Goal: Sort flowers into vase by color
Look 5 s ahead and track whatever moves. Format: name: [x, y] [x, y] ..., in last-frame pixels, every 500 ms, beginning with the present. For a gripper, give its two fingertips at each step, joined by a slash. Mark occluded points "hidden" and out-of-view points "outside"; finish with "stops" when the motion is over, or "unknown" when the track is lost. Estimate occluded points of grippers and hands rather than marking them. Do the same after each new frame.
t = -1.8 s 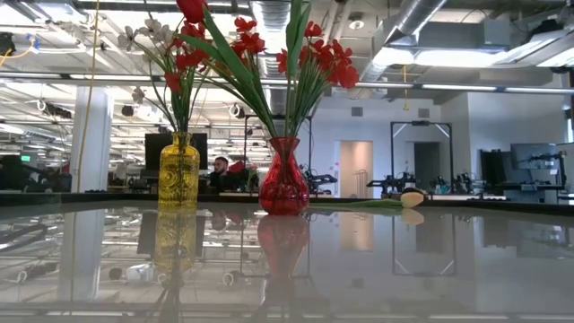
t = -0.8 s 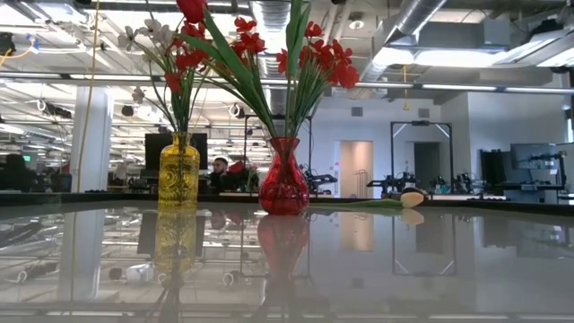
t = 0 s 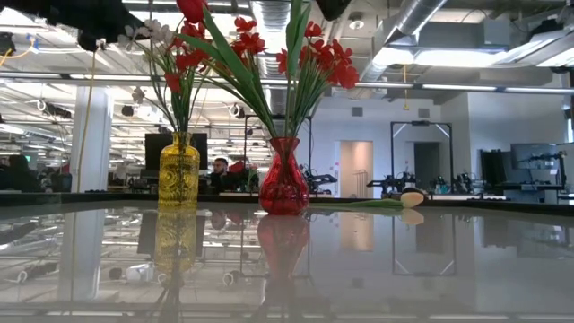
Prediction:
cream tulip with green stem: [153, 36] [158, 52] [160, 61] [164, 68] [168, 70] [184, 90] [190, 104] [188, 104] stops
robot's left gripper: [156, 34]/[156, 34] [159, 59]/[159, 59] [160, 55]/[160, 55] [163, 68]/[163, 68] [168, 66]/[168, 66] [184, 99]/[184, 99] [187, 121]/[187, 121] [183, 118]/[186, 116] [169, 125]/[173, 120] [129, 129]/[129, 120] [110, 116]/[107, 104]
robot's right gripper: outside outside outside outside outside outside outside outside/[380, 4] outside/[386, 15] [384, 84]/[384, 93] [372, 135]/[373, 140]

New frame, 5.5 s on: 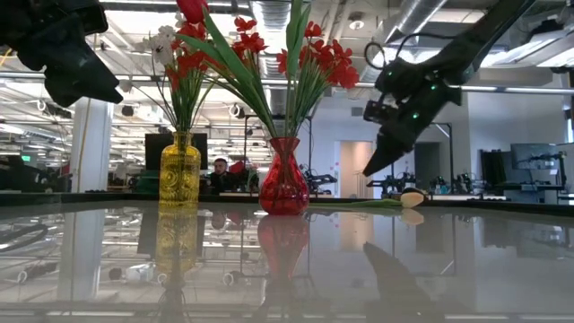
cream tulip with green stem: [366, 203] [366, 203] [366, 203] [373, 134] [380, 66] [387, 9] [414, 12] [327, 51] [202, 63] [201, 77] [193, 94]
robot's left gripper: [120, 96]/[116, 84] [125, 94]/[121, 84] [122, 95]/[117, 85] [116, 96]/[107, 84] [103, 64]/[85, 44] [115, 12]/outside [132, 31]/outside [161, 110]/[158, 71] [185, 121]/[182, 69] [206, 104]/[201, 56] [212, 107]/[212, 107]
robot's right gripper: [363, 174]/[364, 175] [348, 197]/[349, 197] [355, 210]/[355, 210] [366, 176]/[366, 176] [363, 68]/[363, 68] outside outside [349, 65]/[349, 64] [268, 79]/[268, 79] [262, 77]/[262, 77] [266, 71]/[261, 61]

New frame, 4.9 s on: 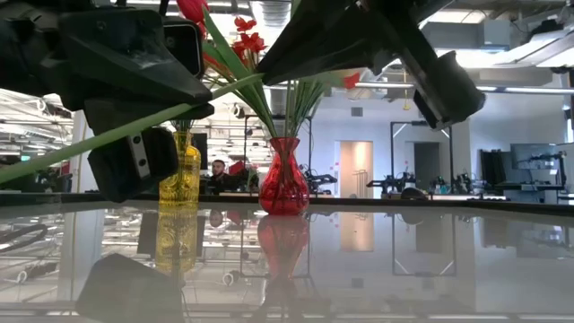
cream tulip with green stem: [184, 104] [184, 104] [184, 104] [184, 104] [184, 104] [184, 104] [184, 104] [184, 104] [184, 104] [208, 104] [210, 104]
cream tulip with green stem: [197, 103] [175, 58] hidden [148, 13] [148, 17] [150, 24] [153, 32] [156, 46] [159, 53] [166, 58] [170, 52]
yellow glass vase: [180, 170] [180, 170] [180, 170] [180, 170] [180, 170] [180, 170] [180, 170] [180, 170] [180, 170] [201, 171] [206, 171]
robot's left gripper: [210, 107]/[210, 106] [228, 75]/[228, 75] outside outside outside outside [156, 13]/[156, 13] [163, 44]/[163, 44] [166, 56]/[166, 56] [171, 66]/[171, 66] [171, 51]/[171, 51]
robot's right gripper: [265, 77]/[261, 70] outside outside outside outside [368, 23]/[358, 29] [359, 32]/[350, 37] [350, 41]/[343, 44] [341, 51]/[334, 53] [339, 53]/[332, 56] [342, 58]/[335, 60]

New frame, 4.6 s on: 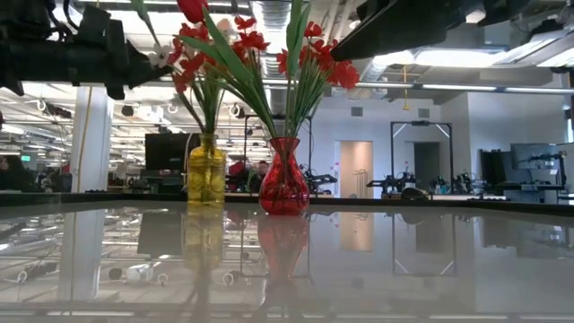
cream tulip with green stem: [213, 104] [209, 104] [209, 104] [209, 104] [209, 104] [209, 104] [206, 104] [197, 104] stops
cream tulip with green stem: [168, 59] [170, 50] [172, 54] [174, 56] [175, 58] [176, 60] [179, 63] [180, 69] [177, 80] [177, 88] [178, 92]
yellow glass vase: [206, 171] [205, 171] [205, 171] [205, 171] [205, 171] [205, 171] [202, 171] [192, 171] [185, 171] stops
robot's left gripper: [172, 68]/[172, 68] [171, 50]/[171, 50] [177, 59]/[177, 59] [181, 59]/[181, 59] [186, 69]/[186, 69] [185, 76]/[185, 76] [184, 86]/[184, 86] [189, 93]/[189, 93] [188, 113]/[188, 113] [190, 127]/[190, 127] [188, 122]/[189, 121]
robot's right gripper: [339, 53]/[332, 56] [342, 58]/[335, 61] [342, 58]/[335, 60] [343, 58]/[336, 60] [346, 55]/[338, 58] [348, 54]/[340, 57] [352, 57]/[344, 60] outside/[358, 6] outside outside outside

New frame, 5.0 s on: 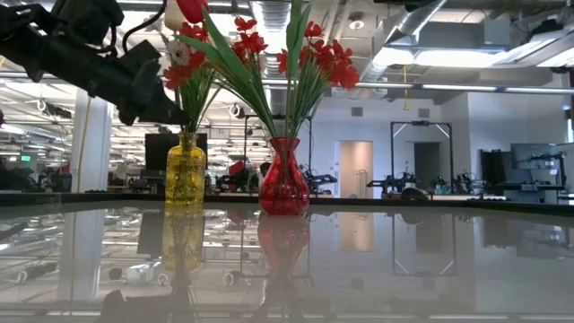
robot's left gripper: [188, 122]/[189, 121] [173, 112]/[175, 108] [143, 113]/[142, 104] [128, 36]/[116, 19] [123, 37]/[106, 21] [128, 39]/[113, 25] [129, 39]/[118, 27] [127, 44]/[115, 32] [126, 55]/[113, 42] [127, 75]/[115, 64] [128, 76]/[115, 66]
robot's right gripper: outside outside outside outside [424, 64]/[423, 64] [383, 85]/[383, 86] [408, 79]/[408, 79] [428, 85]/[428, 86] [441, 92]/[440, 92] [442, 97]/[441, 98] [446, 117]/[444, 118]

